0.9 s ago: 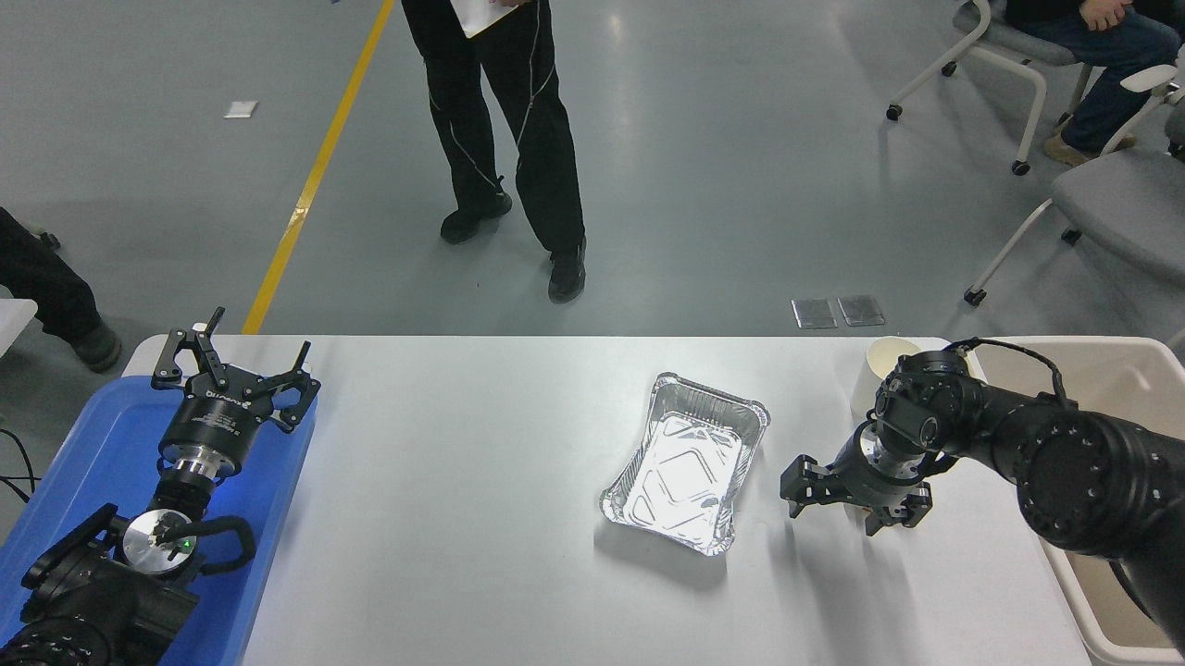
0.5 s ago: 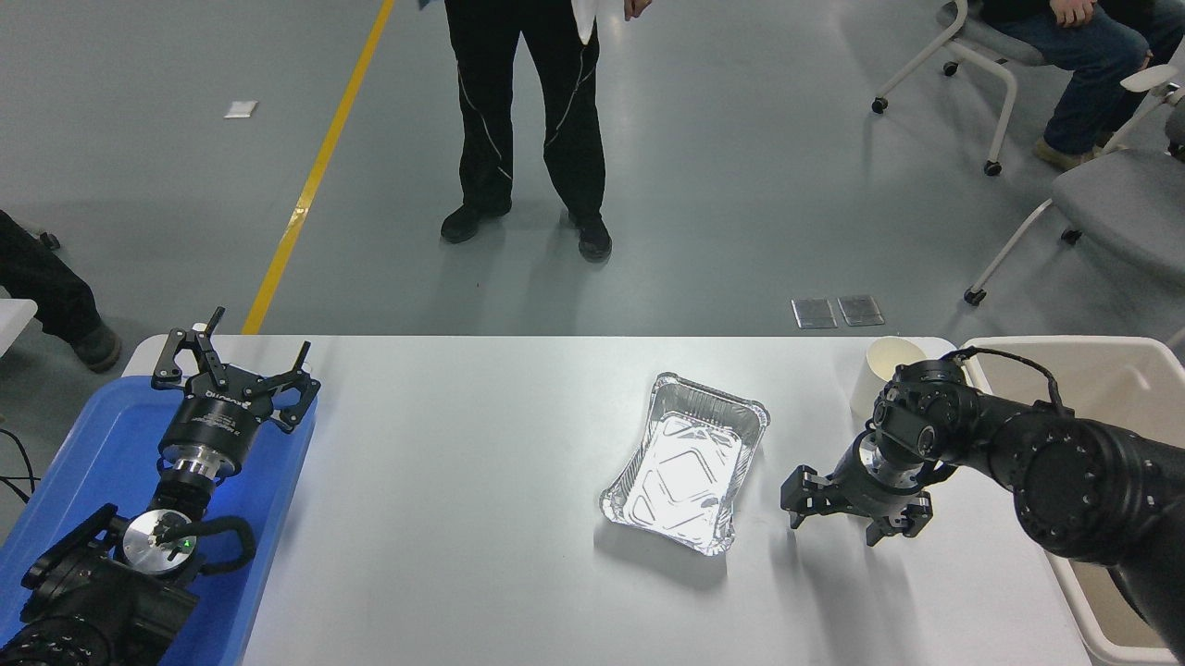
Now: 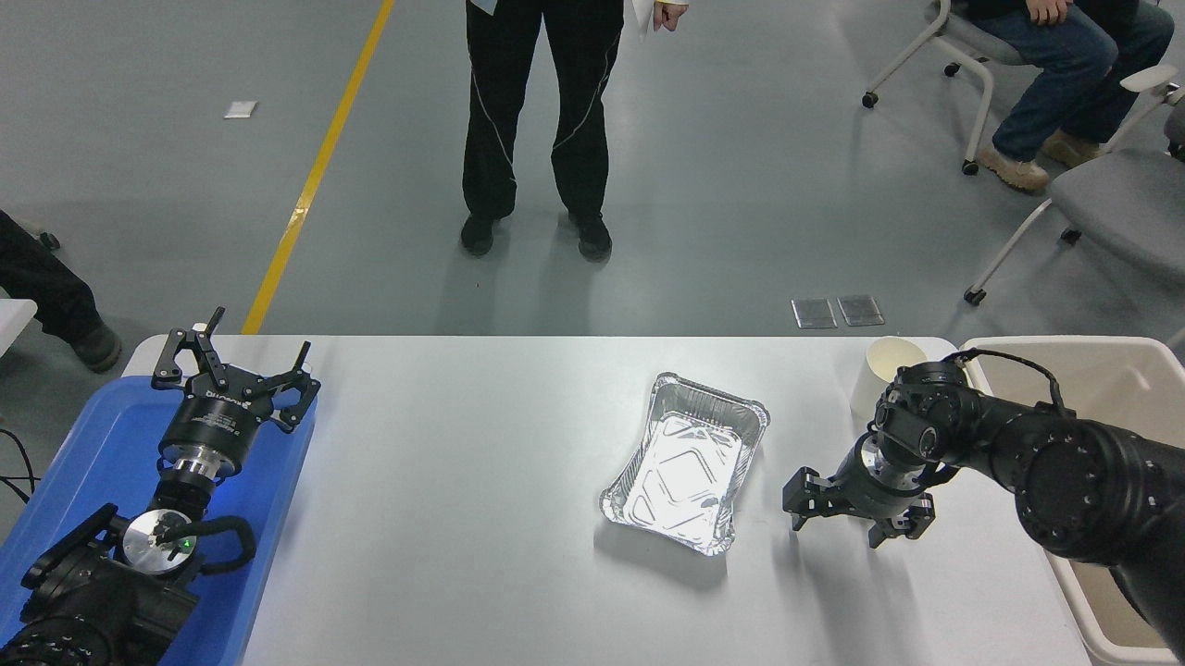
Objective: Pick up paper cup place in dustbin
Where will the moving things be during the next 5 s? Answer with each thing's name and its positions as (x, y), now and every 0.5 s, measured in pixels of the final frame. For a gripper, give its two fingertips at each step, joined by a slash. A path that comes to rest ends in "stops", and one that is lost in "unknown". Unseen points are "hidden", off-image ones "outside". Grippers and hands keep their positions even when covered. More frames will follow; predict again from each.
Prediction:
robot's right gripper: (805, 527)/(876, 542) (819, 519)/(892, 537) (827, 490)/(901, 509) (856, 390)/(941, 409) (877, 294)/(978, 307) (884, 302)/(986, 314) (895, 326)/(981, 346) (900, 344)/(969, 382) (903, 350)/(961, 397) (893, 350)/(941, 393) (918, 387)/(918, 387)

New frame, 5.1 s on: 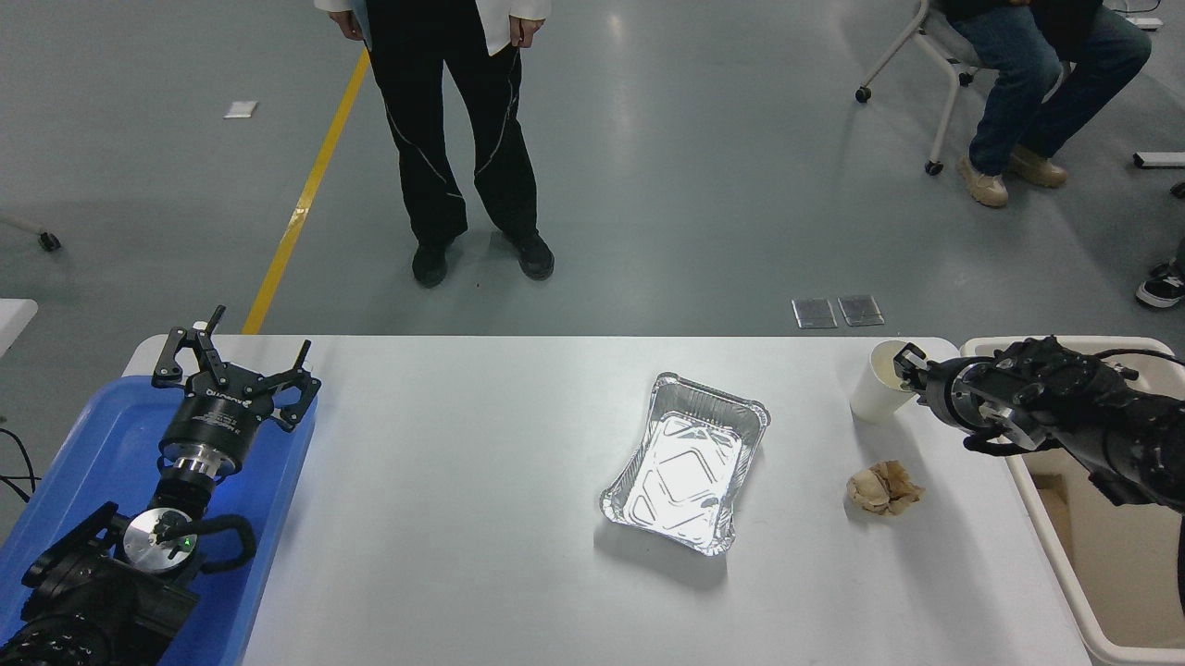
white paper cup: (883, 381) (881, 383) (921, 338) (927, 319) (962, 308) (1088, 343) (1162, 421) (1169, 457) (1150, 485) (1113, 527) hidden
robot's right gripper: (918, 390)/(918, 390) (915, 395)/(915, 395) (964, 354)/(964, 354) (971, 330)/(971, 330) (997, 287)/(997, 287) (1158, 341)/(1158, 341) outside outside outside outside (1164, 445)/outside

